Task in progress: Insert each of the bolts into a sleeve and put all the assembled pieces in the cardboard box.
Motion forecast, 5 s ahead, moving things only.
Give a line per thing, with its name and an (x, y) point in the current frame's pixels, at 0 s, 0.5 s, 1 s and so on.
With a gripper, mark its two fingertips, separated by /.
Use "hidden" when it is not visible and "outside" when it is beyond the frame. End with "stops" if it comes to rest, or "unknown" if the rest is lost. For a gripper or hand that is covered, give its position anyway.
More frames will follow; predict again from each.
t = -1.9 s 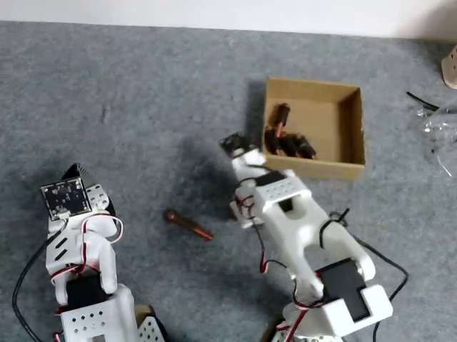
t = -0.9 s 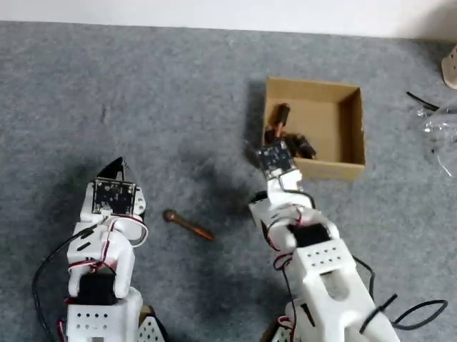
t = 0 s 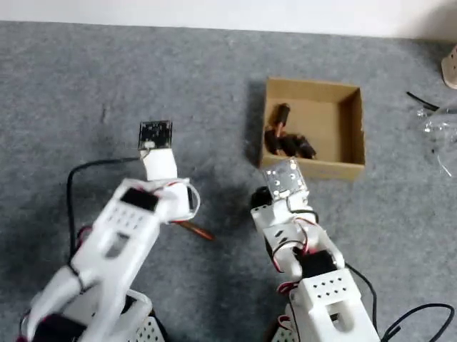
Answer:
copper bolt: (188, 224) (188, 224) (188, 224) (188, 224) (187, 224) (186, 223) (176, 219) (163, 206) (152, 177) (155, 158) (173, 155)
black sleeve: (263, 197) (263, 197) (263, 195) (262, 194) (262, 194) (262, 194) (262, 194) (261, 195) (247, 204) (237, 201) (230, 199)
left gripper: (157, 198)/(176, 197) (170, 213)/(195, 203) (173, 222)/(195, 208) (175, 227)/(193, 212) (177, 227)/(189, 215) (179, 224)/(186, 217) (170, 218)/(179, 212) (157, 206)/(165, 200) (146, 175)/(153, 169) (149, 154)/(158, 148) (168, 149)/(178, 145)
right gripper: (255, 192)/(267, 187) (255, 192)/(267, 187) (255, 190)/(267, 185) (254, 189)/(267, 184) (254, 189)/(266, 184) (254, 189)/(266, 184) (254, 189)/(266, 184) (253, 190)/(265, 185) (238, 200)/(249, 194) (227, 198)/(238, 191) (219, 195)/(231, 188)

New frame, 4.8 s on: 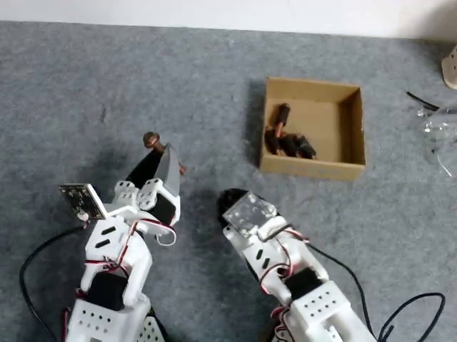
copper bolt: (164, 154) (184, 156) (204, 167) (210, 174) (206, 174) (202, 174) (207, 180) (211, 187) (220, 191) (231, 194) (243, 197)
black sleeve: (232, 200) (229, 198) (227, 198) (228, 200) (229, 203) (229, 205) (229, 205) (229, 205) (232, 203) (237, 199) (241, 195)
left gripper: (159, 148)/(169, 144) (178, 150)/(189, 146) (197, 160)/(208, 157) (202, 166)/(214, 163) (199, 166)/(210, 163) (196, 167)/(206, 163) (200, 173)/(210, 169) (204, 180)/(214, 176) (197, 179)/(212, 174) (182, 174)/(205, 167) (168, 169)/(198, 160)
right gripper: (221, 197)/(232, 190) (217, 194)/(230, 186) (216, 194)/(228, 185) (217, 196)/(228, 187) (217, 198)/(229, 189) (217, 200)/(230, 191) (217, 200)/(230, 191) (218, 200)/(229, 191) (220, 198)/(232, 189) (224, 195)/(238, 185) (228, 191)/(243, 181)

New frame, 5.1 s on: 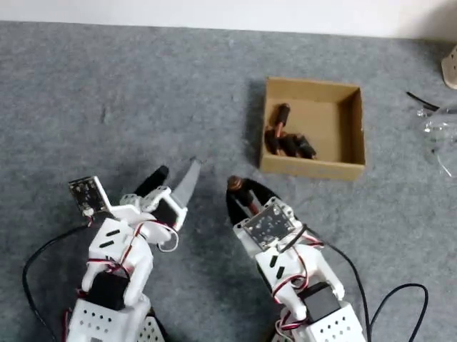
copper bolt: (245, 198) (255, 194) (265, 190) (273, 187) hidden hidden hidden hidden (347, 140) stops
black sleeve: (242, 194) (253, 191) (263, 187) (272, 185) hidden hidden hidden hidden (346, 135) stops
left gripper: (165, 167)/(196, 159) (153, 165)/(174, 160) (141, 163)/(153, 161) (131, 161)/(135, 162) (131, 161)/(135, 162) (131, 161)/(135, 162) (131, 161)/(135, 162) (131, 161)/(135, 162) (130, 161)/(134, 162) (130, 163)/(134, 163) (130, 184)/(134, 184)
right gripper: (229, 190)/(244, 180) (240, 186)/(255, 176) (251, 182)/(266, 173) (264, 171)/(280, 163) (291, 140)/(306, 135) (321, 128)/(337, 126) (311, 141)/(334, 138) (300, 153)/(332, 151) (292, 174)/(325, 171) (287, 203)/(315, 200) (285, 218)/(310, 216)

